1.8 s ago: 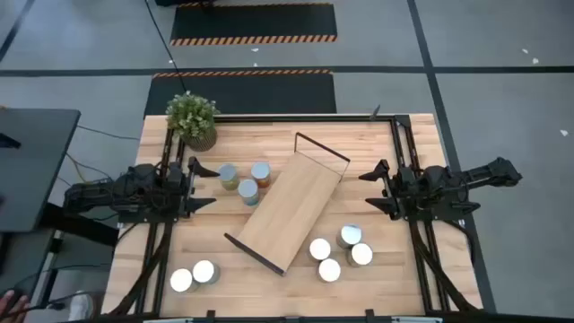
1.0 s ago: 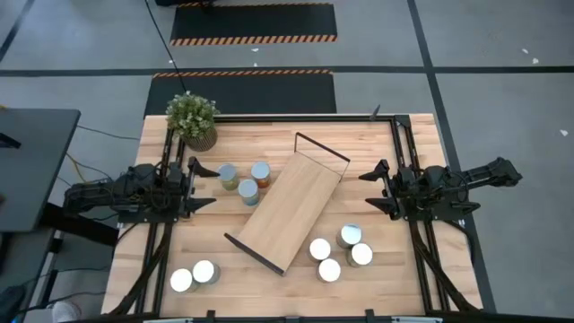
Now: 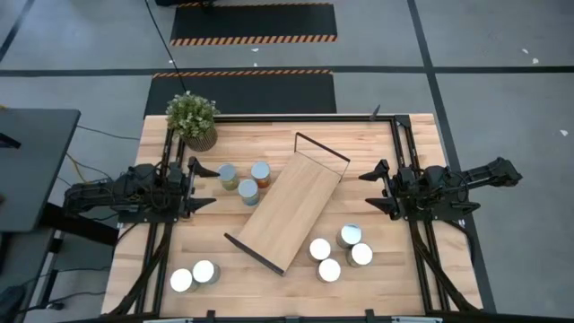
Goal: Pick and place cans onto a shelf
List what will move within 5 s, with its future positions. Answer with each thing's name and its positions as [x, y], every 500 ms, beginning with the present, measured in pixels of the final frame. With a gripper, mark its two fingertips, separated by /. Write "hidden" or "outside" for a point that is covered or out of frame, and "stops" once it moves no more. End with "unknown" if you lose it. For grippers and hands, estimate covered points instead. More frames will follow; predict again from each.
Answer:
robot's left gripper: [220, 175]/[215, 199] [220, 175]/[215, 199] [220, 175]/[215, 199] [220, 175]/[215, 199] [220, 175]/[215, 199] [219, 172]/[216, 196] [208, 156]/[206, 181] [208, 157]/[207, 182] [211, 159]/[211, 184] stops
robot's right gripper: [364, 199]/[358, 177] [364, 199]/[358, 177] [364, 199]/[358, 177] [364, 199]/[358, 177] [364, 199]/[358, 177] [367, 198]/[359, 176] [362, 168]/[368, 149] [350, 183]/[354, 163] [341, 206]/[344, 185] [334, 227]/[336, 205] [356, 240]/[364, 218]

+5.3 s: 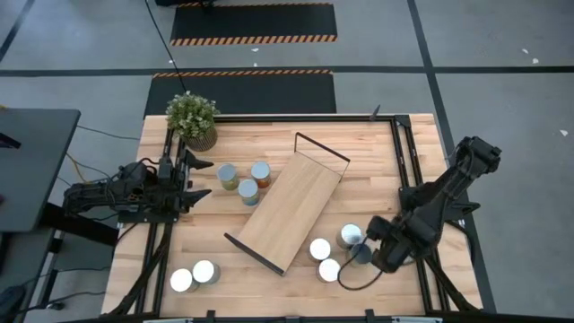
robot's left gripper: [213, 164]/[211, 190] [214, 168]/[210, 194] [214, 169]/[210, 194] [215, 169]/[211, 195] [216, 170]/[210, 194] [216, 170]/[210, 194] [219, 173]/[213, 195] stops
robot's right gripper: [379, 256]/[391, 236] [364, 274]/[377, 256] [354, 264]/[367, 246] [357, 261]/[366, 245] [373, 231]/[383, 215] [343, 204]/[352, 187] [318, 202]/[310, 184] [321, 196]/[308, 182] [324, 193]/[308, 177] [329, 188]/[315, 169] [323, 190]/[312, 171]

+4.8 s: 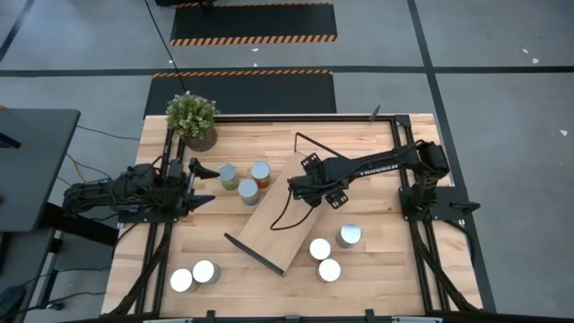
robot's left gripper: [220, 175]/[215, 196] [219, 174]/[215, 196] [219, 170]/[216, 193] [218, 167]/[217, 188] [218, 166]/[217, 188] [218, 166]/[217, 188] [218, 167]/[217, 188] [218, 167]/[217, 188] [218, 167]/[217, 188] [216, 162]/[217, 183] [216, 161]/[217, 183]
robot's right gripper: [328, 189]/[315, 170] [324, 193]/[313, 173] [324, 195]/[312, 173] [303, 195]/[294, 172] [311, 192]/[303, 169] [319, 187]/[310, 165] [326, 185]/[317, 164] [304, 186]/[298, 164] [273, 185]/[272, 161] [263, 175]/[260, 152] [250, 181]/[244, 158]

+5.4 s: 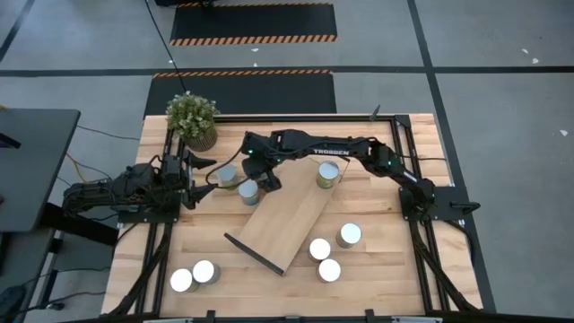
orange can with silver lid: [261, 174] [262, 176] [263, 176] [270, 166] [286, 166] [295, 165] [298, 164] [301, 165] [303, 165] stops
robot's right gripper: [258, 183]/[250, 162] [263, 185]/[255, 164] [264, 183]/[257, 165] [270, 168]/[264, 149] [290, 171]/[286, 153] [300, 170]/[297, 151] [304, 170]/[299, 149] [309, 171]/[305, 149] [308, 167]/[305, 144] [284, 167]/[280, 144] [290, 162]/[287, 139]

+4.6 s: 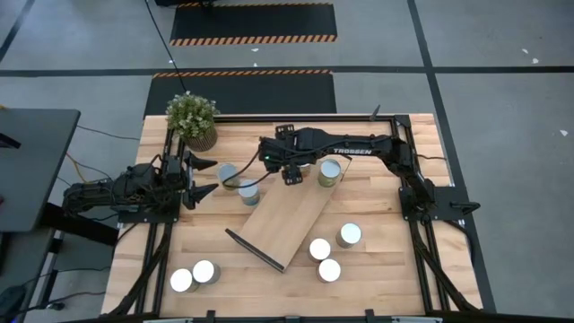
blue can with silver lid: [248, 192] [248, 192] [248, 192] [248, 192] [248, 192] [248, 192] [248, 192] [248, 191] [248, 190] [248, 186] [256, 183]
robot's right gripper: [285, 167]/[282, 144] [292, 160]/[289, 137] [271, 178]/[266, 154] [249, 199]/[243, 175] [237, 196]/[234, 171] [241, 202]/[238, 178] [246, 202]/[244, 178] [250, 200]/[248, 178] [249, 197]/[247, 176] [248, 191]/[246, 172] [253, 189]/[250, 170]

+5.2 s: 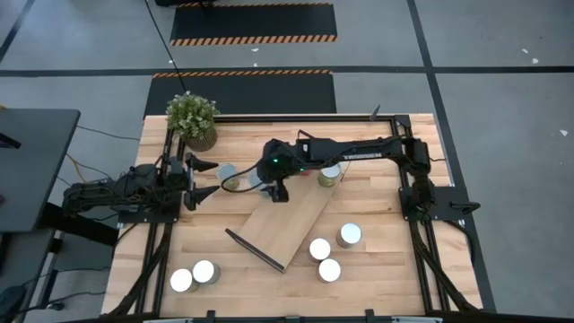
blue can with silver lid: [261, 183] [282, 183] [288, 181] [290, 180] [291, 179] stops
robot's left gripper: [218, 165]/[219, 186] [218, 165]/[219, 186] [218, 164]/[219, 185] [219, 164]/[219, 185] [219, 164]/[219, 185] [219, 164]/[219, 185] [219, 164]/[219, 185] [220, 165]/[221, 185] [223, 163]/[228, 182] stops
robot's right gripper: [262, 191]/[260, 171] [281, 189]/[283, 169] [284, 186]/[294, 168] [285, 185]/[296, 169] [287, 182]/[299, 164] [290, 173]/[303, 155] [284, 177]/[294, 157] [285, 180]/[291, 160] [277, 187]/[281, 165] [307, 229]/[304, 206] [351, 227]/[356, 205]

